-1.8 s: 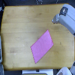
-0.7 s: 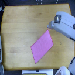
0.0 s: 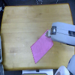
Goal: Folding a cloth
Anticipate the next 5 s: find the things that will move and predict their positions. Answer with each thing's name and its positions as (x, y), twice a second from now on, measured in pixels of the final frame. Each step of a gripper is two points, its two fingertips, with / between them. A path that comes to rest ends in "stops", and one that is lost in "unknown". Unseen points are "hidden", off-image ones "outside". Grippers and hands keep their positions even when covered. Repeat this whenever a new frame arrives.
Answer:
pink cloth: (42, 46) (42, 46) (42, 46) (42, 46) (42, 46) (43, 45) (43, 45) (43, 45) (43, 44) (42, 44) (40, 47)
gripper: (47, 36)/(54, 37) (47, 38)/(54, 38) (48, 37)/(54, 38) (48, 37)/(54, 37) (49, 36)/(53, 37) (50, 36)/(52, 37) (50, 36)/(51, 36) (50, 35)/(51, 35) (49, 33)/(50, 33) (47, 33)/(48, 33) (42, 37)/(43, 37)

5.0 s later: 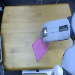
pink cloth: (40, 47) (39, 49) (38, 49) (38, 49) (37, 51) (34, 53) (34, 54) (33, 54) stops
gripper: (42, 37)/(43, 37) (37, 42)/(38, 42) (34, 45)/(35, 45) (33, 47)/(34, 47) (32, 49)/(33, 49) (30, 52)/(30, 52) (28, 53)/(31, 52) (27, 53)/(32, 51) (28, 49)/(34, 48) (31, 41)/(38, 40) (37, 31)/(43, 32)

